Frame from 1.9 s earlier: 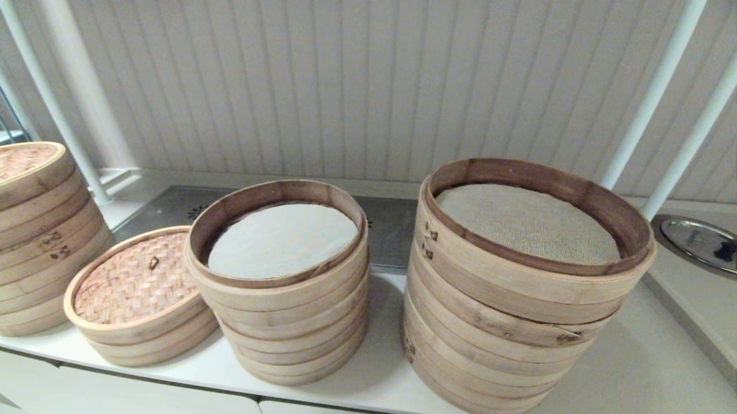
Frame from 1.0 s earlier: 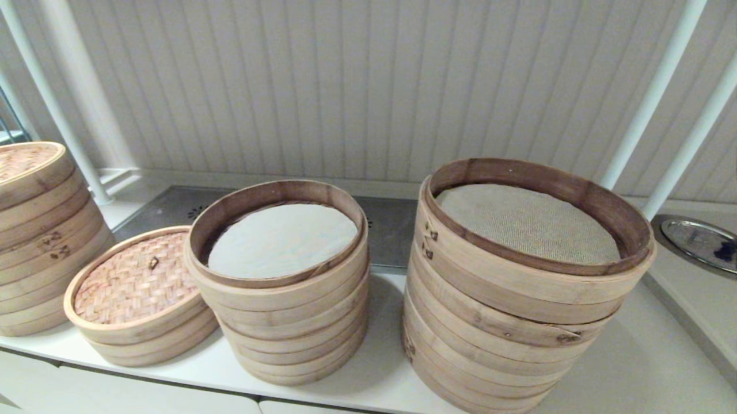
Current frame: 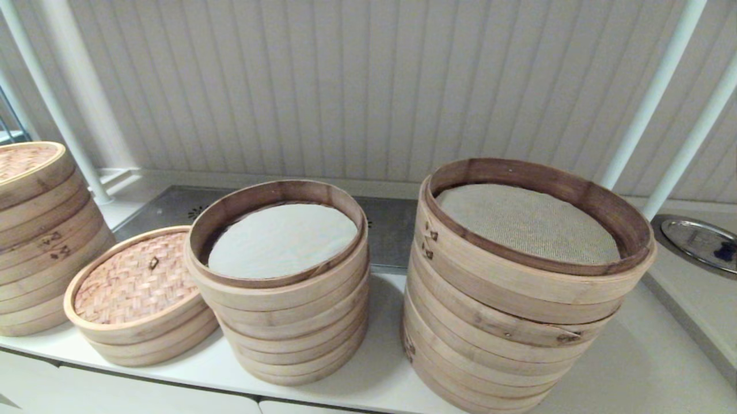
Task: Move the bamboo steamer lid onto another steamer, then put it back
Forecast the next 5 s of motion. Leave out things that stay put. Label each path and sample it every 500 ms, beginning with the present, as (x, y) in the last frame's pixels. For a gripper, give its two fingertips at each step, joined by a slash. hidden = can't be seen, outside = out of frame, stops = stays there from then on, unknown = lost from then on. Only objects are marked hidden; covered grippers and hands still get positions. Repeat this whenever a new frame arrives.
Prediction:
woven bamboo steamer lid: (142, 284) (142, 284) (142, 284) (142, 284) (142, 284) (142, 284) (141, 284) (137, 283) (135, 280) (134, 275) (129, 267)
robot's left gripper: outside (59, 278)/(74, 277) (85, 276)/(133, 270) (99, 275)/(153, 266) (117, 269)/(171, 257) (125, 265)/(171, 256) (143, 259)/(145, 259) (142, 260)/(144, 260) (139, 252)/(141, 252) (139, 249)/(141, 249) (135, 239)/(137, 239)

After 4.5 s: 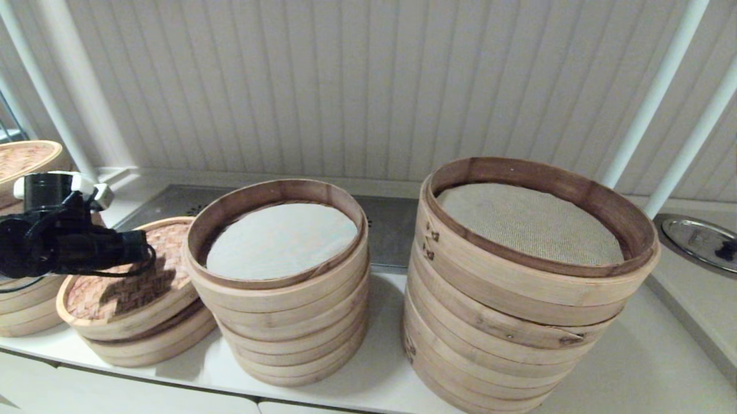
woven bamboo steamer lid: (135, 276) (130, 268) (125, 260) (119, 251) (107, 236) (101, 225) (92, 211) (89, 203) (98, 198) (125, 190) (161, 188)
robot's left gripper: (139, 249)/(141, 249) (135, 240)/(137, 239) (129, 234)/(131, 234) (117, 221)/(119, 221) (104, 206)/(107, 206) (93, 190)/(96, 190) (81, 175)/(84, 175) (77, 167)/(80, 166) (90, 160)/(92, 159) (122, 149)/(125, 149) (165, 144)/(167, 144)

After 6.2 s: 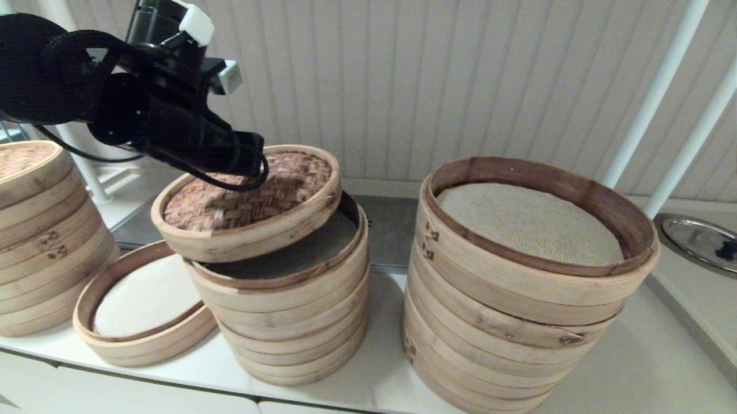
woven bamboo steamer lid: (246, 204) (254, 211) (262, 218) (268, 223) (269, 223) stops
robot's left gripper: (249, 162)/(251, 162) (262, 170)/(264, 170) (269, 174)/(271, 175) (272, 177)/(274, 177) (273, 176)/(275, 176) (276, 178)/(278, 178) (277, 181)/(279, 182) (278, 189)/(280, 190) (265, 182)/(292, 188) (231, 153)/(288, 161) (129, 152)/(153, 152)

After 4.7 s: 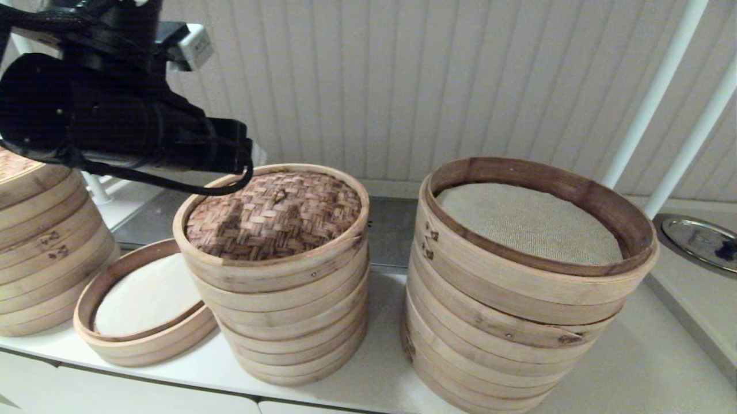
robot's left gripper: (202, 148)/(260, 154) (92, 162)/(93, 162) (26, 264)/(28, 264) outside outside outside outside stops

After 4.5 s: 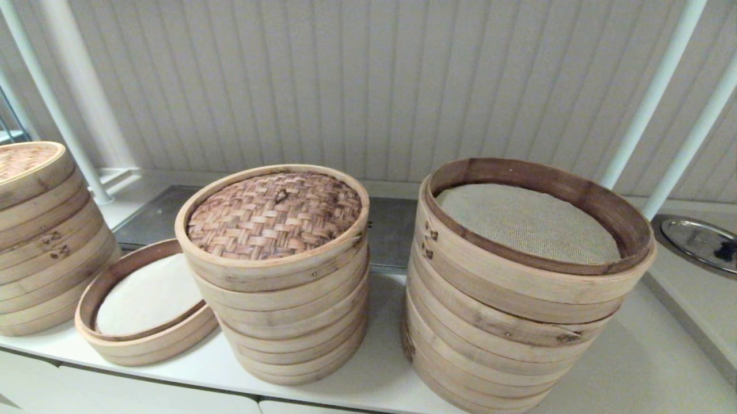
robot's left gripper: outside outside outside outside outside (34, 125)/(35, 125) (170, 123)/(172, 123) (207, 148)/(241, 151) (239, 177)/(288, 187) (241, 183)/(297, 196) (250, 182)/(284, 190)

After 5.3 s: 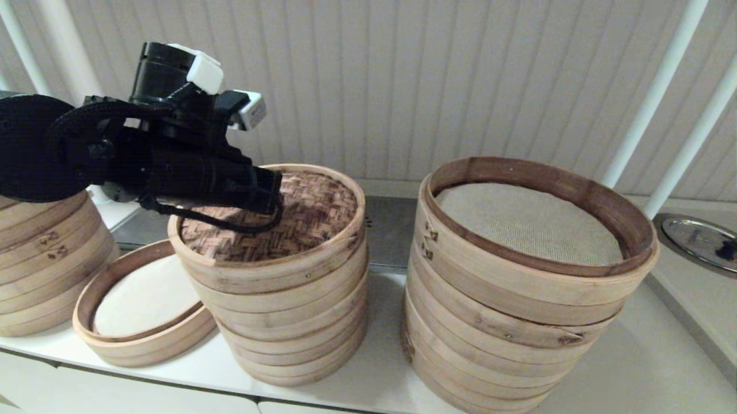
woven bamboo steamer lid: (267, 228) (267, 228) (263, 225) (263, 224) (263, 223) (263, 221) (260, 217) (252, 210) (237, 206) (219, 202) (199, 201)
robot's left gripper: (267, 187)/(269, 188) (267, 187)/(268, 187) (264, 181)/(266, 181) (263, 179)/(265, 179) (267, 179)/(269, 180) (267, 178)/(269, 178) (262, 171)/(264, 171) (254, 165)/(256, 165) (238, 162)/(240, 162) (220, 159)/(222, 160) (200, 157)/(202, 157)

